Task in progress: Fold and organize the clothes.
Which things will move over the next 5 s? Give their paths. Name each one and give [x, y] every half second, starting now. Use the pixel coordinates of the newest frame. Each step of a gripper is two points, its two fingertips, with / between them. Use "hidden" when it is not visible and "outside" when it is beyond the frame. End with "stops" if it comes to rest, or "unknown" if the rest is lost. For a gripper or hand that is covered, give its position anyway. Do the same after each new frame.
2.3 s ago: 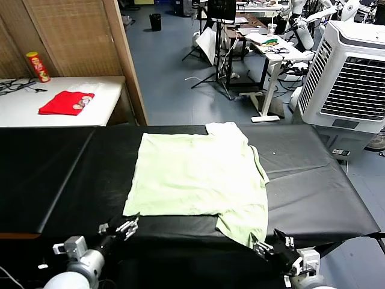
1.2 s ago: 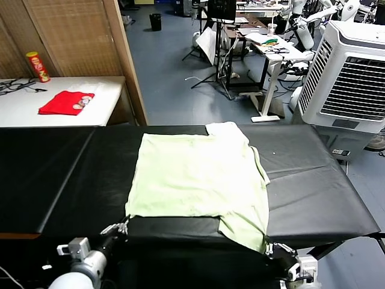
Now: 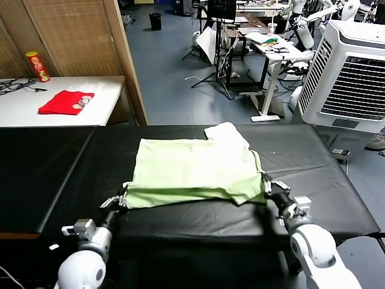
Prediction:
light green T-shirt: [199, 170] [198, 168] [198, 168] [197, 170] [198, 182] [199, 193] stops
robot's left gripper: [127, 188]/[128, 188] [123, 189]/[134, 189] [120, 201]/[141, 200] [130, 205]/[132, 205] [125, 215]/[127, 215] [117, 234]/[130, 236] [109, 202]/[133, 203] [120, 162]/[139, 161] [127, 155]/[144, 153] [135, 157]/[140, 157] [136, 154]/[137, 154]
robot's right gripper: [260, 167]/[259, 167] [270, 175]/[252, 178] [266, 191]/[254, 194] [268, 193]/[266, 193] [273, 217]/[271, 217] [279, 223]/[259, 228] [283, 160]/[260, 163] [261, 136]/[241, 138] [246, 142]/[229, 144] [237, 145]/[233, 146] [235, 146]/[234, 146]

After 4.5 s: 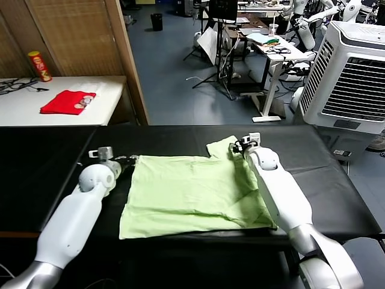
light green T-shirt: [199, 193] [199, 193] [198, 193] [198, 193] [197, 194] [198, 202] stops
robot's left gripper: [135, 157]/[140, 157] [136, 154]/[137, 154] [131, 152]/[133, 152] [128, 156]/[130, 156] [121, 162]/[123, 162] [117, 184]/[119, 184] [121, 183]/[140, 183] [128, 188]/[145, 187] [134, 186]/[139, 186] [134, 183]/[136, 183] [123, 176]/[124, 176]
robot's right gripper: [237, 145]/[233, 146] [235, 146]/[234, 146] [237, 140]/[236, 140] [248, 137]/[247, 138] [259, 159]/[258, 160] [255, 176]/[254, 176] [251, 176]/[250, 176] [251, 176]/[250, 177] [252, 176]/[250, 176] [253, 166]/[252, 167] [259, 165]/[257, 165]

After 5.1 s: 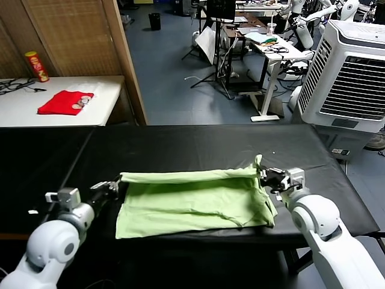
light green T-shirt: [197, 199] [196, 204] [196, 207] [196, 207] [196, 207] [194, 206] [191, 202] [191, 202] [191, 202] [182, 201] [151, 200]
robot's left gripper: [121, 177]/[123, 177] [121, 198]/[123, 198] [118, 214]/[124, 215] [111, 196]/[134, 196] [121, 192]/[137, 190] [124, 189]/[125, 189] [116, 181]/[127, 181] [111, 199]/[132, 197] [120, 210]/[129, 209] [117, 201]/[120, 201] [83, 194]/[86, 194]
robot's right gripper: [260, 168]/[258, 168] [260, 184]/[258, 185] [266, 187]/[252, 191] [274, 166]/[253, 170] [257, 168]/[244, 170] [254, 170]/[252, 170] [263, 170]/[246, 172] [267, 170]/[245, 173] [266, 167]/[244, 170] [265, 164]/[243, 167] [265, 169]/[243, 172]

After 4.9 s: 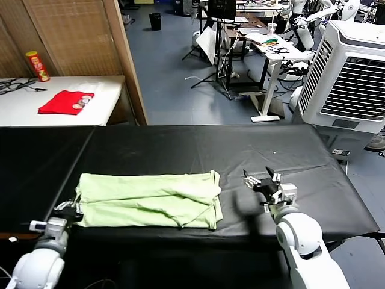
light green T-shirt: [149, 200] [163, 200] [177, 199] [183, 200] [182, 201] [182, 201] [182, 201] [182, 201] [145, 193] [107, 186] [117, 181]
robot's left gripper: [80, 195]/[83, 195] [149, 193]/[151, 193] [198, 192]/[200, 192] [200, 190]/[207, 189] [174, 181]/[194, 180] [146, 191]/[166, 189] [143, 198]/[157, 189] [149, 196]/[151, 194] [119, 186]/[121, 185] [67, 165]/[70, 165] [129, 167]/[131, 167]
robot's right gripper: [265, 168]/[243, 171] [272, 176]/[250, 177] [274, 179]/[251, 180] [263, 177]/[241, 180] [233, 179]/[213, 187] [236, 175]/[216, 186] [236, 172]/[214, 180] [237, 171]/[215, 179] [242, 171]/[219, 178] [239, 174]/[217, 181] [245, 178]/[223, 185]

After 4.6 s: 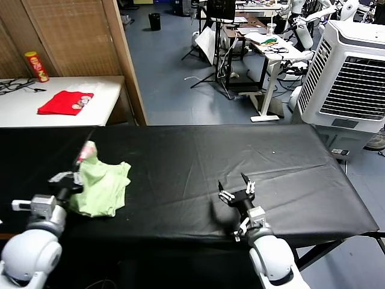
light green T-shirt: [99, 184] [121, 180] [143, 176] [159, 172] [157, 171] [171, 171] [192, 182] [194, 187] [199, 186] [222, 186] [244, 185]
robot's left gripper: [73, 164]/[76, 164] [141, 167]/[143, 167] [180, 173]/[182, 173] [179, 170]/[181, 170] [173, 166]/[175, 165] [180, 164]/[182, 164] [212, 173]/[219, 173] [173, 167]/[193, 169] [158, 173]/[178, 174] [152, 177]/[173, 178] [148, 176]/[169, 177]
robot's right gripper: [240, 175]/[218, 182] [247, 178]/[224, 185] [253, 179]/[230, 185] [252, 180]/[229, 186] [252, 181]/[229, 187] [256, 183]/[233, 188] [262, 194]/[239, 197] [231, 194]/[211, 194] [219, 199]/[207, 198] [215, 193]/[213, 193] [251, 178]/[249, 179]

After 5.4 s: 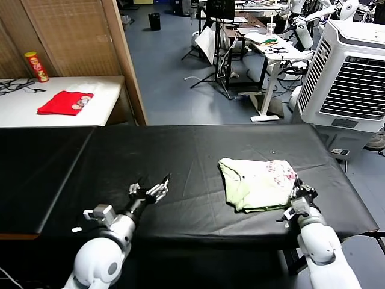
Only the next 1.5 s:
robot's left gripper: [148, 177]/[169, 177] [145, 179]/[167, 181] [129, 191]/[152, 193] [112, 225]/[137, 225]
robot's right gripper: [298, 177]/[296, 178] [309, 170]/[283, 175] [299, 203]/[270, 205] [303, 239]/[272, 239]

